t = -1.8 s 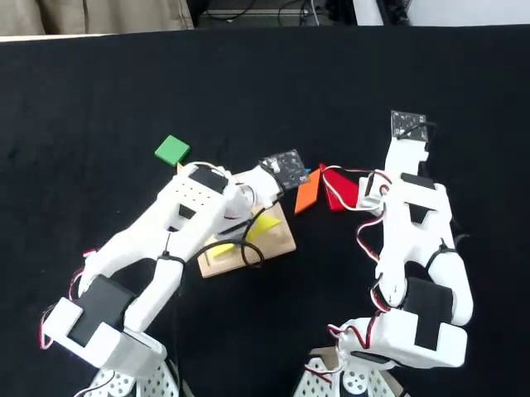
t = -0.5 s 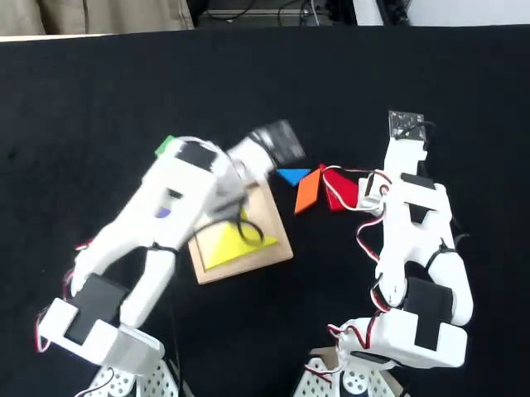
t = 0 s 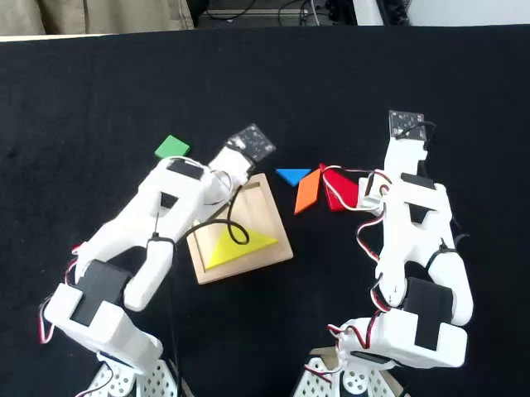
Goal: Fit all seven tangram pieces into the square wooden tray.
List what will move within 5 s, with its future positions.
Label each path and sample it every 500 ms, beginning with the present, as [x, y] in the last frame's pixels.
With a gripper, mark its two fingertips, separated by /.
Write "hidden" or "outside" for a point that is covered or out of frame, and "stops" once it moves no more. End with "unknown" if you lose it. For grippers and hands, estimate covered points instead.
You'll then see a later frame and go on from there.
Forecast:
square wooden tray: [233, 227] [233, 228] [234, 233] [238, 248] [241, 257] [241, 257] [242, 257] [247, 257] stops
large yellow triangle: [238, 244] [240, 250] [241, 255] [246, 271] [248, 280] stops
left gripper: [209, 197]/[222, 208] [232, 222]/[245, 235] [232, 227]/[245, 239] [235, 239]/[247, 253] [211, 241]/[224, 254] [172, 233]/[186, 244] [173, 230]/[187, 241] [174, 212]/[189, 222] [141, 197]/[162, 199] [118, 196]/[139, 195] [114, 195]/[135, 194]
right gripper: [394, 180]/[406, 182] [394, 180]/[406, 182] [394, 180]/[406, 182] [394, 180]/[406, 182] [394, 180]/[406, 182] [394, 180]/[406, 182] [394, 180]/[406, 182] [394, 180]/[406, 182] [394, 180]/[406, 182] [374, 187]/[387, 186] [359, 197]/[374, 191]

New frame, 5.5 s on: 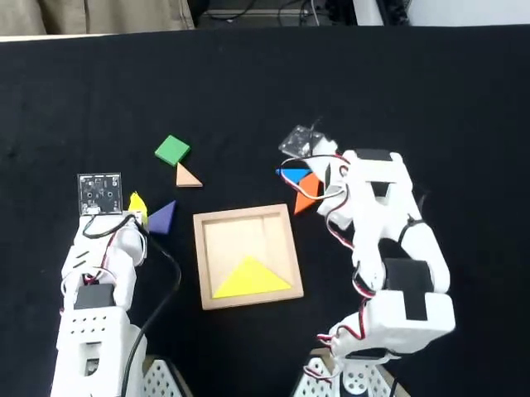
large red triangle: hidden hidden hidden [327, 187] [340, 193] [352, 200] hidden hidden hidden hidden hidden
small blue triangle: [293, 175] [284, 170] [275, 165] [267, 161] stops
orange parallelogram: [307, 191] [299, 190] [291, 189] [285, 188] stops
right gripper: [346, 207]/[363, 195] [340, 193]/[356, 182] [333, 180]/[350, 169] [330, 171]/[346, 161] [338, 184]/[356, 173] [347, 197]/[365, 185] [349, 200]/[367, 189] [349, 198]/[367, 186] [349, 194]/[367, 182] stops

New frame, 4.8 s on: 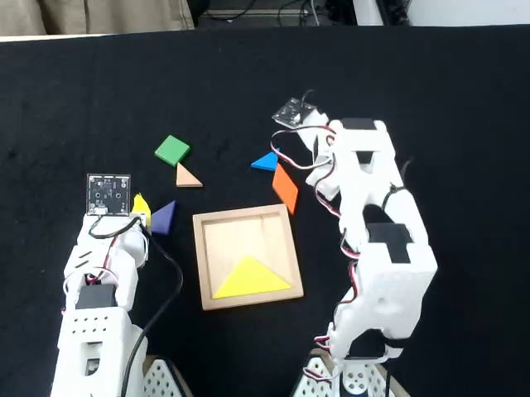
right gripper: [349, 194]/[365, 181] [351, 192]/[367, 180] [353, 191]/[369, 179] [355, 189]/[370, 178] [359, 188]/[374, 176] [331, 207]/[344, 192] [345, 184]/[364, 175] [352, 187]/[371, 178] [350, 186]/[370, 177] [352, 181]/[371, 173] [353, 176]/[372, 168]

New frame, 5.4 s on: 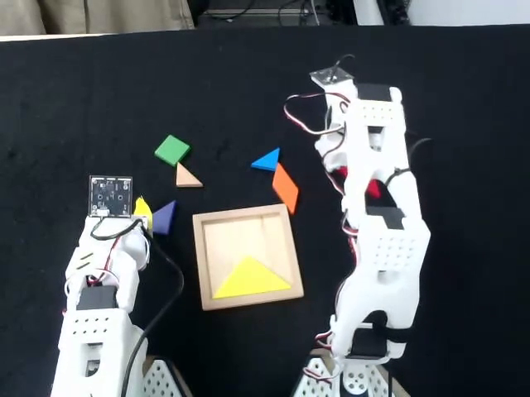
large red triangle: [364, 176] [364, 175] [364, 174] [365, 174] [365, 172] [362, 169] [361, 169] [362, 170] [363, 172] [363, 166] [360, 161]
right gripper: [354, 172]/[373, 165] [349, 173]/[369, 166] [350, 174]/[369, 167] [357, 173]/[374, 168] [355, 169]/[372, 164] [350, 162]/[369, 155] [354, 157]/[373, 151] [355, 161]/[373, 156] [354, 168]/[372, 162] [354, 158]/[372, 151] [346, 161]/[364, 154]

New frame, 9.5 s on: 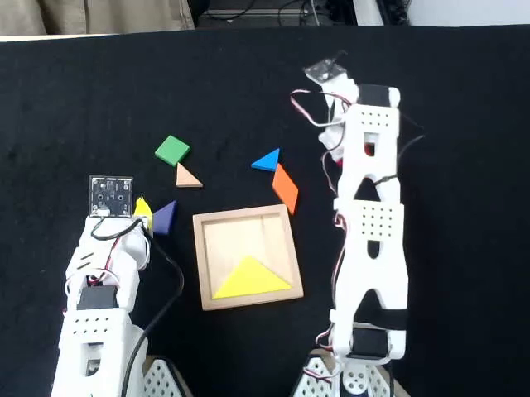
large red triangle: [359, 158] [374, 192] [373, 194] hidden hidden [375, 194] [374, 193] [369, 186] [365, 178] [360, 170] [335, 106]
right gripper: [354, 161]/[371, 151] [364, 189]/[380, 178] [367, 189]/[383, 178] [367, 194]/[383, 182] [368, 198]/[383, 185] [369, 197]/[383, 184] [369, 197]/[383, 184] [369, 198]/[384, 185] [369, 195]/[384, 183] [369, 193]/[384, 180] [368, 189]/[383, 176]

